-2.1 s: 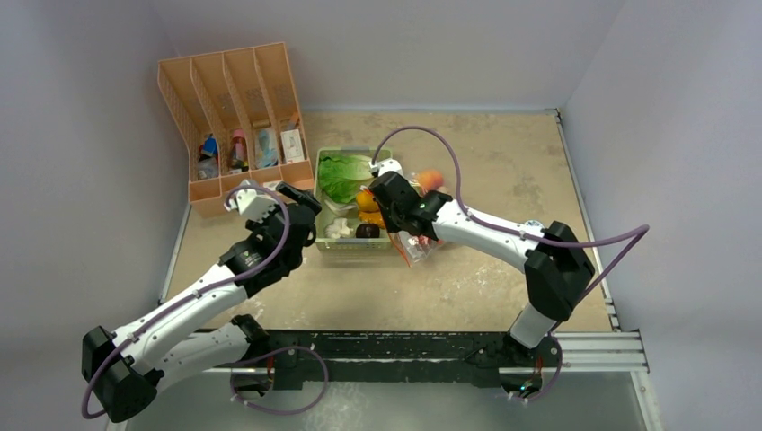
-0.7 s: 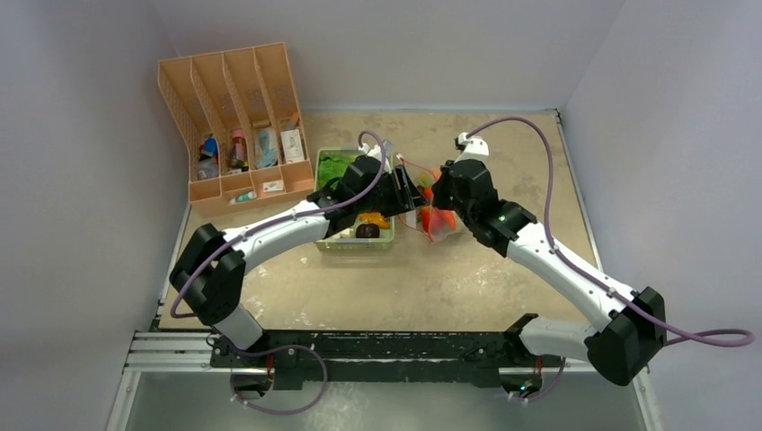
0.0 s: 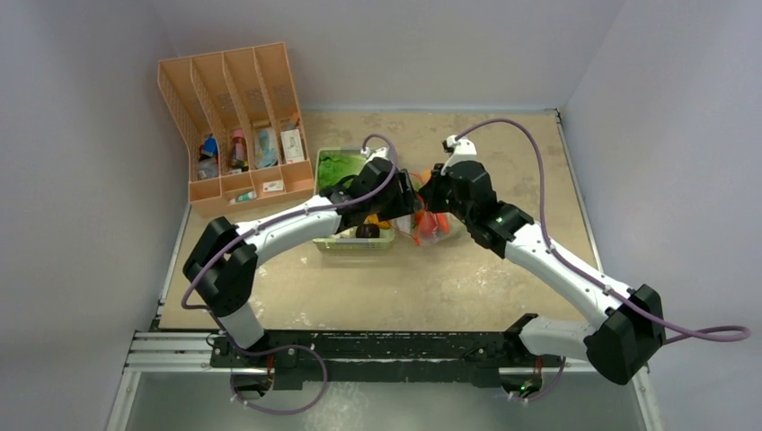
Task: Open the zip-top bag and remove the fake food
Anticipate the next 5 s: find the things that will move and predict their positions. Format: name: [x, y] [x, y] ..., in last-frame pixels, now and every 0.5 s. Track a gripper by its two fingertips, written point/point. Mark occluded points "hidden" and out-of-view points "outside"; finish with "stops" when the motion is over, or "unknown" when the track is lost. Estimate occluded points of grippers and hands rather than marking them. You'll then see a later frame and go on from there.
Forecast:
clear zip-top bag with orange zipper: [433, 210] [430, 210] [433, 211] [443, 204] [451, 198] [446, 200] [440, 201] [439, 203] [441, 204] stops
toy carrot: [423, 214] [420, 215] [426, 215] [435, 211] [443, 207] [435, 207] [429, 206] [429, 207] [432, 207] stops
round green toy cabbage: [455, 221] [452, 221] [455, 221] [462, 218] [469, 214] [464, 215] [459, 216] [458, 220] [461, 223] [465, 225] [469, 227]
toy peach: [429, 182] [430, 183] [432, 183] [447, 180] [461, 177] [459, 179] [456, 181] [455, 184] [457, 186] [461, 188] [466, 191]
robot's left gripper: [403, 211]/[421, 206] [414, 220]/[429, 211] [417, 216]/[428, 206] [420, 212]/[434, 204] [446, 204]/[461, 199] [439, 207]/[448, 204] [425, 205]/[434, 203] [425, 207]/[434, 205] [445, 213]/[453, 212] [444, 214]/[453, 213] [433, 210]/[442, 208]
robot's right gripper: [422, 189]/[422, 189] [422, 188]/[422, 188] [419, 193]/[429, 192] [470, 181]/[486, 186] [470, 200]/[478, 203] [464, 204]/[470, 207] [462, 190]/[471, 193] [448, 200]/[457, 202] [475, 200]/[487, 204] [467, 188]/[477, 190] [457, 202]/[465, 205]

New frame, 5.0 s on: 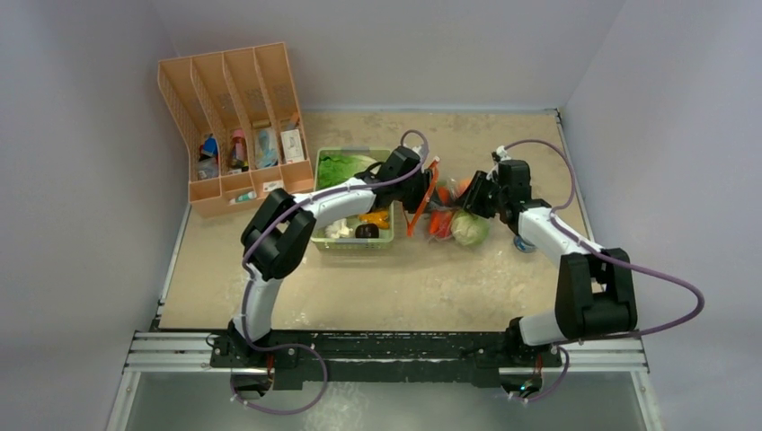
toy carrot: [438, 208] [426, 204] [415, 199] [402, 200] [386, 212] [367, 215] [353, 208] [341, 206] [331, 211] [326, 210] [323, 208]
robot's left gripper: [435, 210]/[443, 209] [415, 205]/[424, 204] [409, 207]/[417, 206] [400, 202]/[409, 201] [385, 215]/[394, 217] [364, 215]/[373, 218] [347, 203]/[356, 205] [335, 209]/[344, 210] [321, 203]/[331, 203] [314, 203]/[338, 202] [361, 191]/[375, 189]

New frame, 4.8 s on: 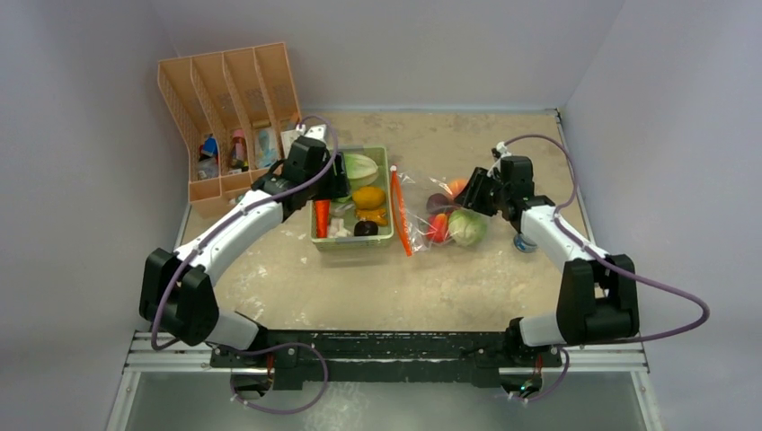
robot's left gripper: [329, 189]/[350, 187] [383, 212]/[392, 211] [388, 212]/[393, 211] [403, 212]/[408, 211] [428, 218]/[437, 215] [423, 231]/[440, 230] [428, 232]/[447, 230] [430, 233]/[447, 232] [424, 232]/[442, 233] stops
robot's right gripper: [456, 200]/[467, 203] [465, 189]/[477, 194] [470, 191]/[484, 196] [479, 193]/[494, 199] [485, 205]/[502, 215] [475, 212]/[492, 222] [469, 214]/[485, 223] stops

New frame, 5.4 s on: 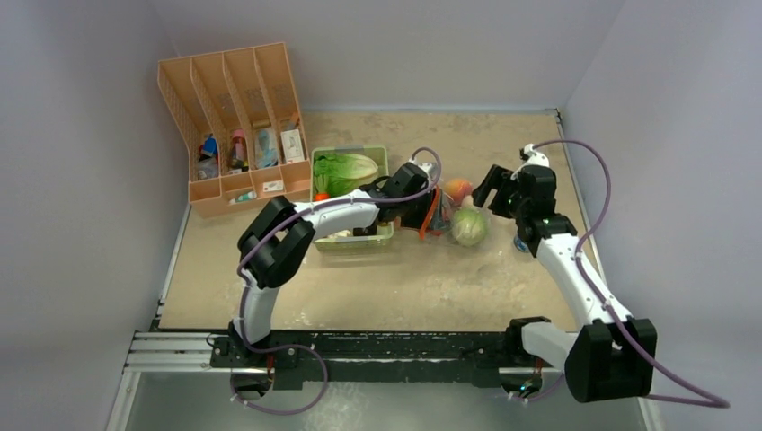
red toy bell pepper: [437, 223] [434, 218] [429, 218] [419, 215] [413, 213] [410, 211] [402, 207] [396, 207] hidden [340, 218] [334, 220]
robot's left gripper: [427, 227]/[443, 229] [420, 222]/[436, 224] [418, 223]/[435, 225] [406, 215]/[424, 216] [406, 214]/[423, 215] [403, 216]/[420, 217] [395, 207]/[412, 207] [378, 203]/[396, 202] [346, 203]/[364, 198] [332, 219]/[351, 218] [321, 221]/[345, 221]
robot's right gripper: [473, 193]/[499, 201] [460, 204]/[490, 210] [453, 211]/[484, 215] [467, 201]/[499, 210] [459, 214]/[487, 219] [460, 220]/[488, 231] [462, 216]/[489, 228] [461, 216]/[488, 228] [460, 215]/[488, 227] [463, 214]/[492, 226] [467, 204]/[497, 216]

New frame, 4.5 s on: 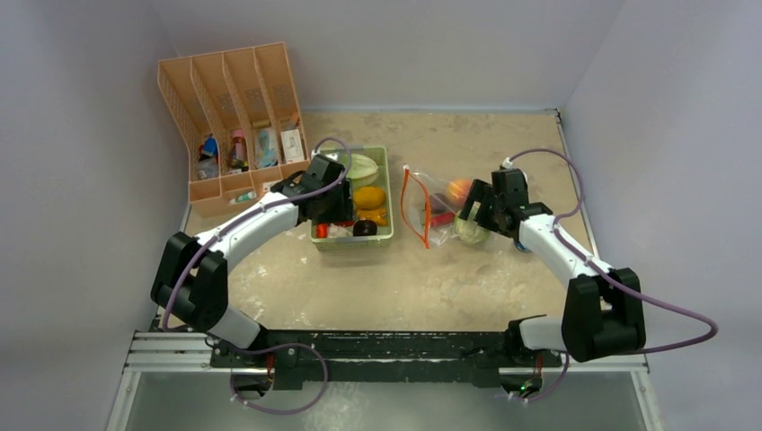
robot's left gripper: [334, 219]/[353, 217] [323, 220]/[345, 221] [317, 212]/[344, 212] [311, 193]/[341, 185] [399, 218]/[412, 215] [406, 223]/[419, 220] [394, 212]/[406, 210] [393, 211]/[405, 209] [391, 208]/[395, 208] [408, 216]/[413, 215] [444, 211]/[454, 210]
robot's right gripper: [463, 214]/[492, 226] [467, 206]/[496, 218] [467, 203]/[497, 215] [467, 203]/[496, 215] [465, 207]/[494, 218] [463, 210]/[492, 221] [462, 210]/[491, 221] [463, 210]/[492, 221] [462, 210]/[491, 221] [464, 214]/[493, 227] [484, 206]/[511, 223]

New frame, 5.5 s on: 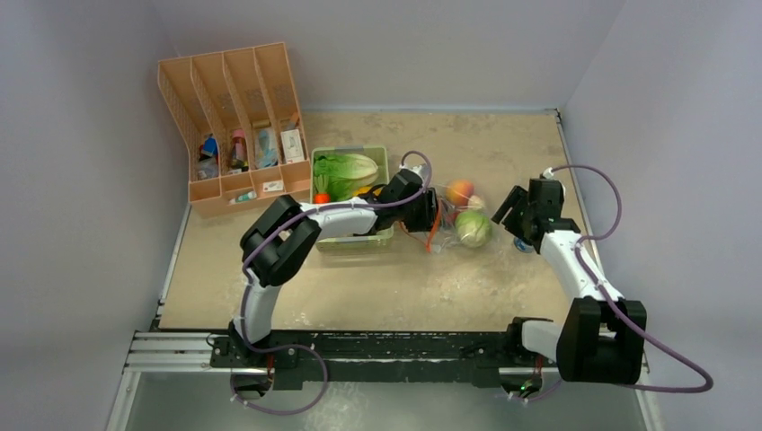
round green toy cabbage: [473, 229] [457, 226] [453, 233] [458, 237] [457, 239] [446, 234] stops
toy peach: [460, 193] [468, 193] [461, 196] [457, 198] [455, 200] [449, 195] [443, 196] stops
robot's left gripper: [435, 228]/[447, 226] [459, 194]/[467, 188] [429, 219]/[443, 218] [432, 226]/[451, 223] [432, 230]/[452, 228] [431, 232]/[452, 229] [432, 236]/[454, 233] [433, 236]/[455, 233] stops
robot's right gripper: [495, 217]/[515, 230] [479, 226]/[497, 238] [482, 219]/[501, 234] [481, 226]/[501, 241] [479, 241]/[499, 257] [461, 231]/[478, 246] [463, 215]/[481, 231] [477, 231]/[495, 243] [461, 240]/[475, 249] [457, 233]/[469, 242] [461, 230]/[475, 239]

